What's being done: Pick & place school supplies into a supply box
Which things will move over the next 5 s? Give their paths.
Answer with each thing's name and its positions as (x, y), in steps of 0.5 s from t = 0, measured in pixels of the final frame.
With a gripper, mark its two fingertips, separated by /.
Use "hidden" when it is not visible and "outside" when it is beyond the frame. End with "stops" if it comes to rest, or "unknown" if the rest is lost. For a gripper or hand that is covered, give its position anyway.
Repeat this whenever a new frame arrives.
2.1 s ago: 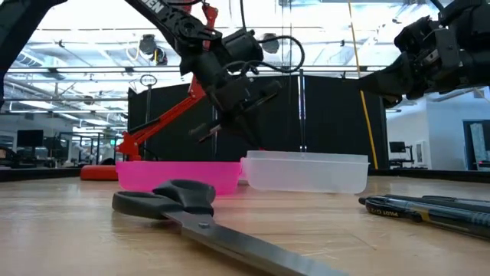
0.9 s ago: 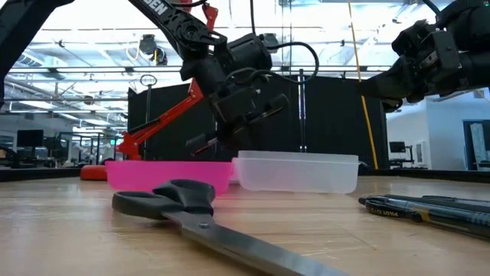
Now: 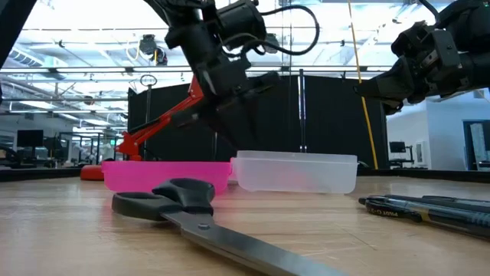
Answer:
robot's left gripper: (257, 145)/(241, 153) (242, 128)/(231, 133) (181, 49)/(181, 49) (128, 7)/(127, 7) (128, 41)/(128, 41) (138, 50)/(137, 50) (143, 61)/(143, 61) (152, 85)/(152, 85) stops
robot's right gripper: (351, 93)/(351, 93) (351, 92)/(351, 92) (351, 96)/(351, 96) (348, 77)/(348, 77) (349, 83)/(349, 83) (349, 80)/(349, 80) (335, 40)/(335, 40) (350, 20)/(350, 20) (488, 80)/(488, 80) outside outside

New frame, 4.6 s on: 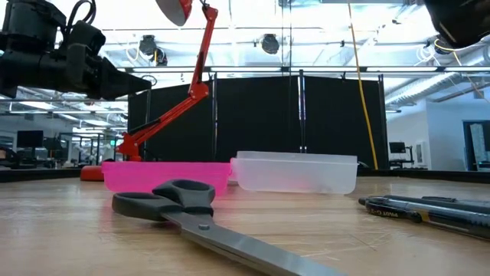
black Pilot pen: (476, 205) (474, 205) (472, 205) (429, 150) (350, 87) (270, 142) (279, 163) hidden hidden hidden hidden
slim black pen: (448, 205) (442, 206) (434, 207) (425, 208) stops
black Pilot pen: (435, 214) (431, 214) (423, 215) (413, 217) stops
robot's right gripper: outside outside outside outside (321, 76)/(325, 78) (257, 145)/(261, 147) (263, 163)/(266, 164) (266, 168)/(277, 174) (268, 114)/(282, 126) (321, 74)/(321, 75) outside

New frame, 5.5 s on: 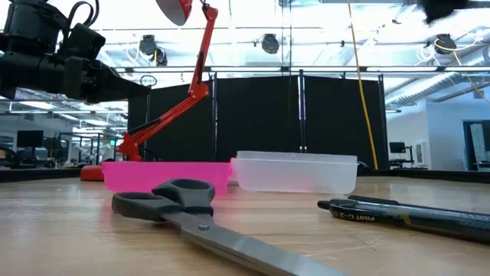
slim black pen: (425, 209) (425, 209) (420, 209) (416, 209) (416, 209) (416, 209) (416, 209) (416, 209) (416, 209) (416, 209) (396, 171)
black Pilot pen: (413, 217) (413, 217) (409, 218) (405, 219) (405, 219) (405, 219) (405, 219) (405, 219) (405, 219) (403, 221) (401, 222)
robot's right gripper: (414, 4)/(414, 4) outside outside outside outside (471, 119)/(467, 120) (486, 112)/(464, 124) outside/(488, 182) outside outside outside

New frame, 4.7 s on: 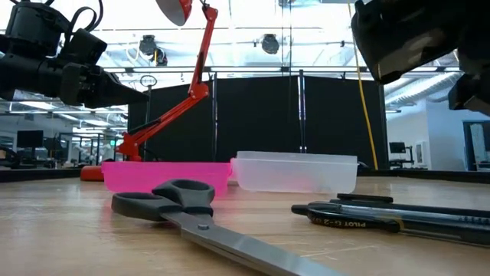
slim black pen: (416, 209) (383, 146) (350, 84) (292, 97) (245, 125) (266, 141) (283, 167) (283, 175) hidden hidden hidden
robot's left gripper: (149, 98)/(149, 98) (149, 98)/(149, 98) (149, 97)/(149, 97) (149, 97)/(149, 97) (149, 98)/(149, 98) (149, 96)/(148, 96) (149, 96)/(148, 96) (149, 96)/(148, 96) (149, 92)/(149, 92) (152, 73)/(152, 73) (150, 66)/(149, 66)
robot's right gripper: outside outside (412, 103)/(413, 104) (240, 81)/(243, 82) (242, 127)/(244, 128) (261, 143)/(263, 144) (268, 173)/(270, 174) (262, 169)/(277, 174) (265, 77)/(276, 83) (314, 107)/(315, 108) (328, 60)/(328, 60)

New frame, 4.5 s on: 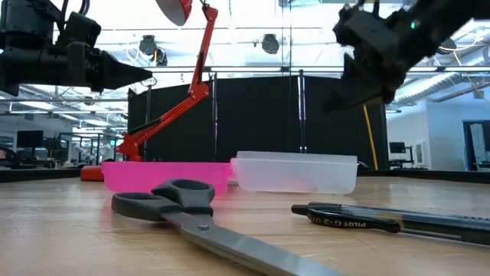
robot's left gripper: (152, 73)/(152, 73) (150, 66)/(149, 66) (151, 75)/(150, 75) (151, 76)/(150, 75) (148, 54)/(146, 52) (262, 32)/(260, 30) (176, 140)/(170, 141) (213, 109)/(167, 116) (197, 147)/(148, 156) (199, 149)/(147, 163) (203, 153)/(150, 168)
robot's right gripper: (314, 107)/(315, 108) (328, 60)/(328, 60) (355, 36)/(355, 36) (353, 56)/(353, 56) (352, 56)/(352, 56) (352, 57)/(352, 57) (352, 58)/(352, 58) (352, 59)/(352, 59) (351, 63)/(351, 63) stops

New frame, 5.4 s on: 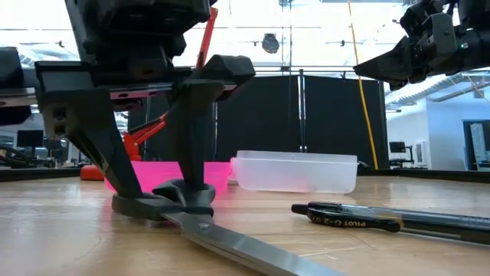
gray-handled scissors: (208, 225) (208, 225) (207, 225) (207, 225) (205, 226) (200, 228) (215, 168) (252, 133) (280, 111) (263, 125) (268, 148)
robot's left gripper: (198, 198)/(145, 218) (184, 210)/(130, 224) (175, 215)/(120, 223) (175, 216)/(121, 226) (159, 248)/(115, 259) (148, 234)/(125, 239) (178, 170)/(168, 172) (236, 107)/(229, 109) (264, 102)/(261, 103) (260, 119)/(257, 120) (261, 157)/(258, 158)

